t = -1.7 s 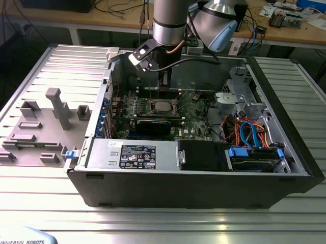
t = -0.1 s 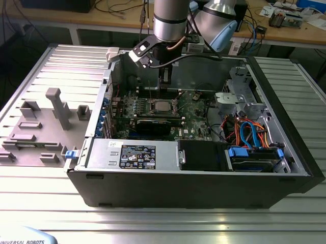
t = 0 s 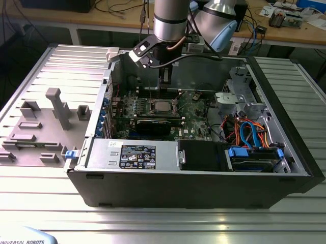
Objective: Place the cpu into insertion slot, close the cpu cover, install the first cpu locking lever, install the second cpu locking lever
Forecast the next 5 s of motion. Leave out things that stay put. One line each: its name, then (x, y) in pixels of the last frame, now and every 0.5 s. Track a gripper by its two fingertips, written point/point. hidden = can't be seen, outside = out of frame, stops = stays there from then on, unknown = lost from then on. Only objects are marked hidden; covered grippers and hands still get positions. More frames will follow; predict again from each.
gripper: (163, 93)/(163, 93) (163, 93)/(163, 93) (163, 91)/(163, 91) (164, 89)/(164, 88) (164, 89)/(164, 88) (166, 89)/(166, 89) (168, 89)/(168, 89) (169, 89)/(169, 89) (171, 89)/(171, 89) (172, 89)/(172, 89) (174, 89)/(174, 89)

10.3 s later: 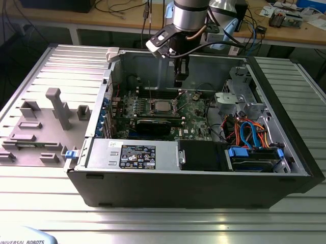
gripper: (177, 87)/(177, 86) (178, 87)/(178, 87) (178, 87)/(178, 87) (179, 87)/(179, 87) (179, 87)/(179, 87) (180, 87)/(180, 87) (181, 87)/(181, 87) (184, 87)/(184, 87) stops

